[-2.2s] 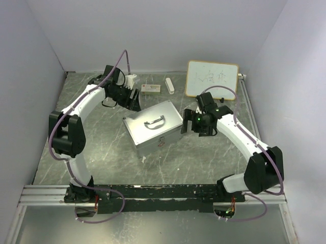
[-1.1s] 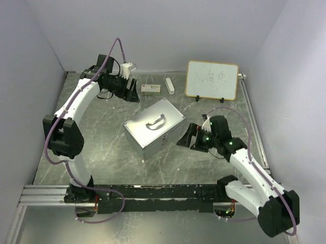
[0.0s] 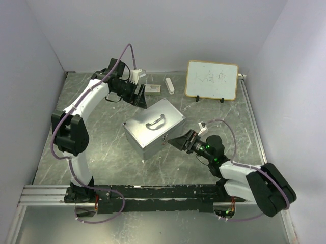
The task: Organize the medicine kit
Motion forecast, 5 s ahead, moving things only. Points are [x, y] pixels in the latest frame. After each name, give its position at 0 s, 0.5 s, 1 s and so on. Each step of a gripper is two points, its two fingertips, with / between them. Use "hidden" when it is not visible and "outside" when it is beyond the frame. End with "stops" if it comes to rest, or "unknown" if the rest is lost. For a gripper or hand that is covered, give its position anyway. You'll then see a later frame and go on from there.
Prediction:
robot's right gripper: [168, 140]/[174, 143] [167, 140]/[172, 144] [167, 140]/[171, 145] [168, 142]/[169, 144] [167, 142]/[167, 142] [166, 143]/[166, 144] [164, 141]/[164, 141] [163, 138]/[163, 138] [163, 136]/[163, 136] [165, 138]/[165, 138] [164, 138]/[165, 139]

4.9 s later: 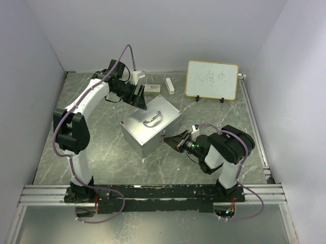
robot's left gripper: [139, 105]/[147, 109] [139, 105]/[147, 109] [139, 106]/[146, 110] [143, 105]/[150, 110] [146, 108]/[152, 113] [148, 107]/[155, 112] [149, 107]/[155, 112] [154, 106]/[159, 111] [158, 108]/[161, 113] stops
robot's right gripper: [164, 138]/[164, 139] [163, 137]/[164, 139] [166, 141]/[166, 143] [170, 120]/[173, 120] [177, 131]/[181, 129] [172, 142]/[176, 136] [169, 143]/[173, 135] [167, 144]/[170, 135] [167, 148]/[169, 139] [163, 150]/[165, 141] [163, 151]/[165, 141]

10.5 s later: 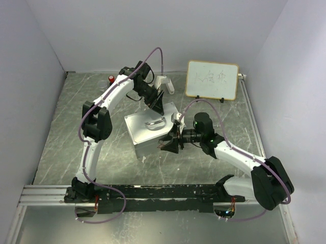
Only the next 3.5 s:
robot's left gripper: [161, 110]/[164, 115] [161, 110]/[165, 115] [161, 107]/[166, 112] [136, 91]/[145, 96] [109, 107]/[122, 111] [108, 120]/[121, 122] [117, 112]/[130, 114] [122, 106]/[134, 108]
robot's right gripper: [161, 148]/[162, 140] [161, 146]/[162, 138] [162, 134]/[168, 122] [176, 116]/[190, 108] [186, 114]/[202, 109] [185, 117]/[200, 112] [183, 121]/[198, 115] [183, 124]/[198, 118]

